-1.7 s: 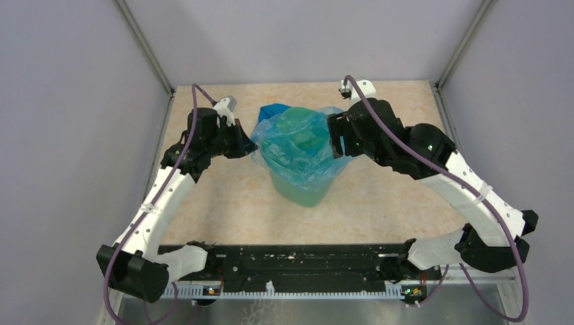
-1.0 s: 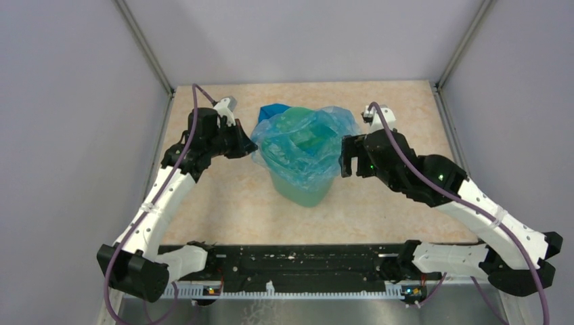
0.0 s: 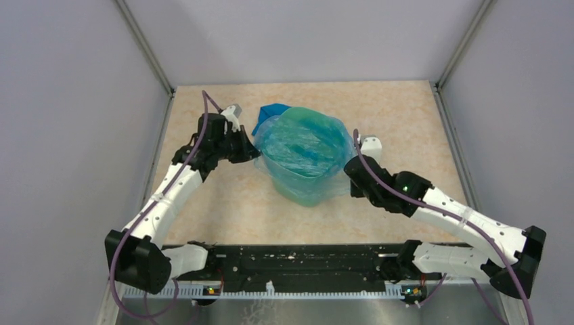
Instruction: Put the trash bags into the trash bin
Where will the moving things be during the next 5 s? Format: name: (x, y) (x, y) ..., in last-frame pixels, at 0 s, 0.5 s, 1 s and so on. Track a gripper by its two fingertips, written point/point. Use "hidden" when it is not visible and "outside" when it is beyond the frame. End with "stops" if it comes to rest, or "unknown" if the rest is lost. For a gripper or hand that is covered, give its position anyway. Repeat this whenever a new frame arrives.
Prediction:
translucent blue trash bag: (304, 153) (305, 152) (304, 152) (303, 152) (302, 148) (301, 141) stops
robot's left gripper: (259, 153)/(259, 153) (259, 146)/(259, 146) (259, 141)/(259, 141) (259, 139)/(259, 139) (259, 134)/(259, 134) (261, 130)/(261, 130) (264, 133)/(264, 133) (266, 135)/(266, 135) (265, 141)/(265, 141) (262, 144)/(262, 144) (263, 145)/(263, 145)
robot's right gripper: (355, 181)/(355, 181) (348, 178)/(373, 172) (342, 159)/(367, 148) (318, 149)/(334, 138) (335, 117)/(335, 117) (335, 98)/(335, 98) (335, 105)/(335, 105) (334, 109)/(334, 109) (333, 110)/(333, 110) (334, 109)/(339, 108) (333, 101)/(352, 97)

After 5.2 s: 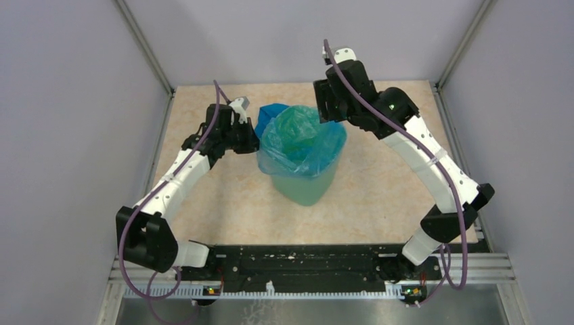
robot's left gripper: (263, 146)/(263, 146) (262, 145)/(262, 145) (263, 146)/(263, 146) (265, 151)/(265, 151) (264, 156)/(264, 156) stops
robot's right gripper: (323, 109)/(344, 104) (312, 131)/(334, 121) (332, 135)/(333, 134) (358, 150)/(359, 150) (348, 164)/(350, 163) (335, 170)/(346, 168) (340, 170)/(352, 168) (326, 160)/(336, 155) (312, 160)/(325, 149) (315, 161)/(317, 159) (319, 166)/(320, 165)

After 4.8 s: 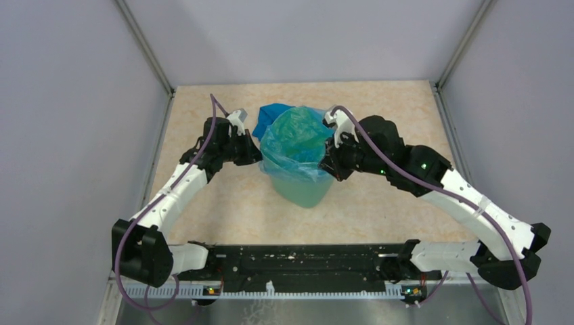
robot's right gripper: (319, 164)/(319, 164) (314, 161)/(325, 150) (308, 164)/(322, 150) (317, 164)/(320, 161) (322, 172)/(324, 171) (328, 190)/(329, 189) (333, 189)/(347, 182) (343, 157)/(362, 150) (326, 135)/(340, 129) (321, 131)/(336, 123) (336, 121)/(337, 121)

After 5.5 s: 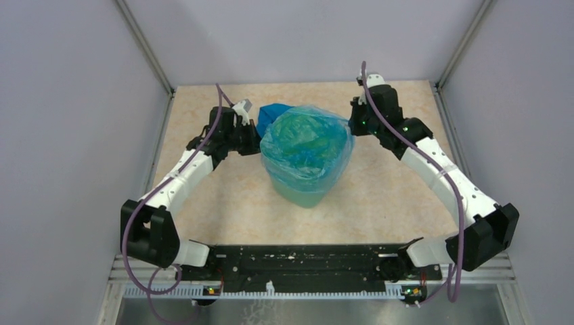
translucent blue trash bag: (306, 147) (304, 145) (303, 147) (306, 151) (310, 155) (316, 161) stops
green trash bin: (303, 155) (303, 155) (303, 155) (305, 157) (309, 161) (315, 163) stops
robot's left gripper: (268, 147)/(268, 147) (268, 144)/(268, 144) (270, 145)/(270, 145) (273, 152)/(273, 152) (274, 166)/(274, 166) (278, 178)/(278, 178) stops
robot's right gripper: (349, 123)/(350, 123) (341, 121)/(342, 121) (336, 129)/(337, 129) (338, 135)/(338, 135) (344, 143)/(344, 143) (350, 149)/(357, 150) (365, 152)/(381, 160) (355, 169)/(360, 178) (359, 164)/(358, 171) (357, 168)/(356, 173) (355, 171)/(355, 171)

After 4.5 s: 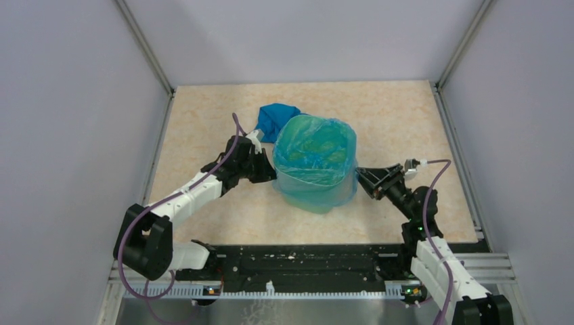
translucent blue trash bag: (315, 161) (315, 161) (316, 161) (316, 163) (317, 163) (318, 163) (318, 163) (318, 163) (318, 163) (324, 166) (329, 169)
green trash bin: (315, 163) (315, 163) (315, 163) (315, 163) (315, 163) (315, 163) (315, 163) (315, 163) (315, 163) (323, 166) (330, 168)
robot's left gripper: (278, 176)/(278, 176) (278, 176)/(278, 176) (278, 177)/(278, 177) (277, 179)/(277, 179) (273, 183)/(273, 183) (272, 183)/(273, 182) (267, 180)/(274, 179) (262, 169)/(269, 168) (269, 162)/(276, 161) (283, 177)/(289, 176) (284, 179)/(291, 179)
robot's right gripper: (357, 168)/(356, 173) (355, 171)/(355, 172) (362, 178)/(362, 178) (358, 194)/(358, 194) (367, 188)/(367, 188) (369, 178)/(379, 182) (375, 141)/(388, 146) (346, 121)/(362, 122) (314, 139)/(331, 136) (314, 154)/(333, 150) (322, 170)/(342, 165)

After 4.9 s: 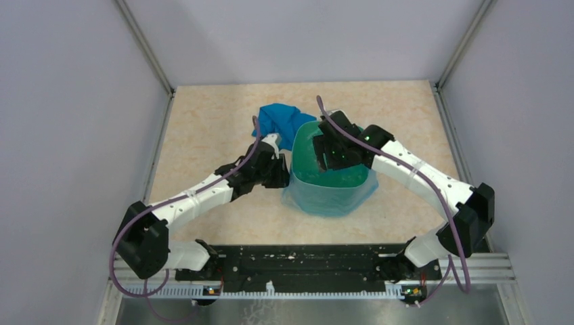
robot's right gripper: (321, 167)/(341, 163) (320, 174)/(339, 169) (319, 178)/(338, 173) (319, 183)/(337, 177) (319, 185)/(337, 179) (320, 187)/(337, 181) (320, 189)/(337, 183) (319, 191)/(336, 185) (319, 190)/(336, 185) (324, 192)/(341, 187) (323, 185)/(341, 179)

